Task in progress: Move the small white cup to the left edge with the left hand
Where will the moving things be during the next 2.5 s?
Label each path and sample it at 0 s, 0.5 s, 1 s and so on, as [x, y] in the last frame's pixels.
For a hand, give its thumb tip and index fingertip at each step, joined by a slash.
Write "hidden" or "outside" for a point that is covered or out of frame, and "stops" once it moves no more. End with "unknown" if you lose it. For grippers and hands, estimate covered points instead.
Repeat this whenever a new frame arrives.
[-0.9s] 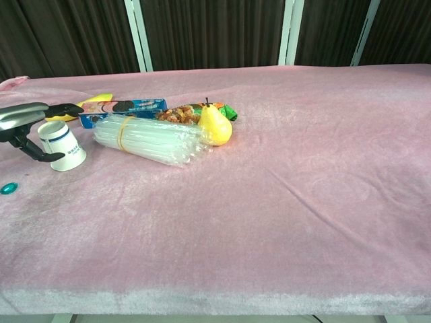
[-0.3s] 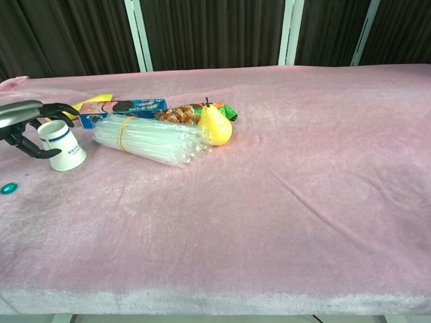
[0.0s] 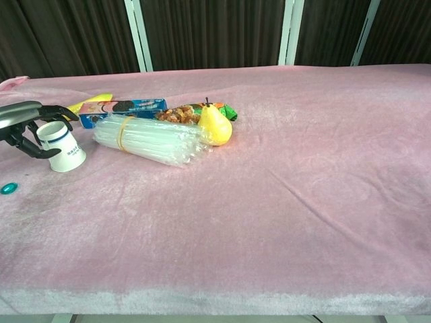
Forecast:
small white paper cup: [61, 147] [50, 142] [14, 156] [3, 172] stops
black and silver robot hand: [61, 151]/[78, 119] [52, 139]/[65, 119] [11, 151]/[28, 132] [0, 169]/[22, 142] [0, 156]/[6, 112] outside

